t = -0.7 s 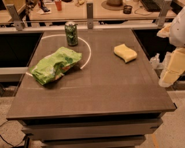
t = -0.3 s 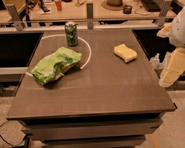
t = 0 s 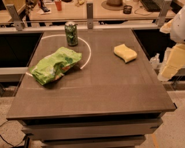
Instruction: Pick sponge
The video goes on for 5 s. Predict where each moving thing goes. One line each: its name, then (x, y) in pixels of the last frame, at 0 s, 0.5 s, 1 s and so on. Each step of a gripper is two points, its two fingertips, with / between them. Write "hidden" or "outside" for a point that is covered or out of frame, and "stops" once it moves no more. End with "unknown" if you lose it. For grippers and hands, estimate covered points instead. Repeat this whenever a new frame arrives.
robot gripper: (162, 79)/(162, 71) (159, 64)/(159, 59) (153, 58)/(153, 54) (146, 56)/(146, 52) (138, 54)/(139, 50) (133, 55)/(134, 51) (128, 58)/(130, 53) (125, 61)/(127, 56) (123, 63)/(125, 57) (122, 64)/(124, 58) (120, 63)/(123, 56)

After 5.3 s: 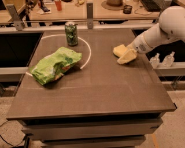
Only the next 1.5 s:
yellow sponge: (125, 53) (126, 52) (131, 43) (133, 36)
robot gripper: (119, 62)/(122, 54) (122, 58)/(124, 51) (126, 49)/(129, 41) (129, 42)/(131, 34)

